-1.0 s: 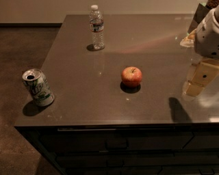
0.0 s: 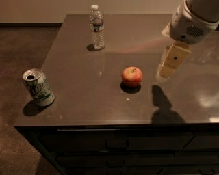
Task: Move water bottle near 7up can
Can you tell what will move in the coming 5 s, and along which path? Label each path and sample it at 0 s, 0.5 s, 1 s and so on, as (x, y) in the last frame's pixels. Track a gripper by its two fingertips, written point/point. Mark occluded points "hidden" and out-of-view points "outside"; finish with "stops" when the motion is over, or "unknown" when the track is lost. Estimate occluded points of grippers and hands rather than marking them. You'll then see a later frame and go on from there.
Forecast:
robot gripper: (161, 79)/(163, 33) (142, 65)/(151, 25) (129, 57)/(142, 20) (121, 51)/(136, 16) (117, 47)/(133, 14) (106, 37)/(124, 9) (96, 31)/(115, 6) (89, 29)/(108, 6) (82, 28)/(102, 8) (85, 26)/(96, 14) (85, 24)/(92, 16)

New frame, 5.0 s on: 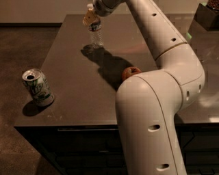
clear plastic water bottle: (95, 28) (92, 26) (91, 32) (88, 42) (81, 51) (72, 57) (66, 62) (62, 66) (58, 70) (57, 72) (57, 72)
robot gripper: (85, 24)/(92, 16) (82, 21)/(90, 13) (81, 28)/(88, 19) (79, 39)/(85, 29) (71, 50)/(78, 38) (61, 56)/(69, 44) (55, 61)/(63, 49) (51, 65)/(59, 53) (47, 69)/(55, 57) (46, 71)/(54, 59) (45, 74)/(54, 58)

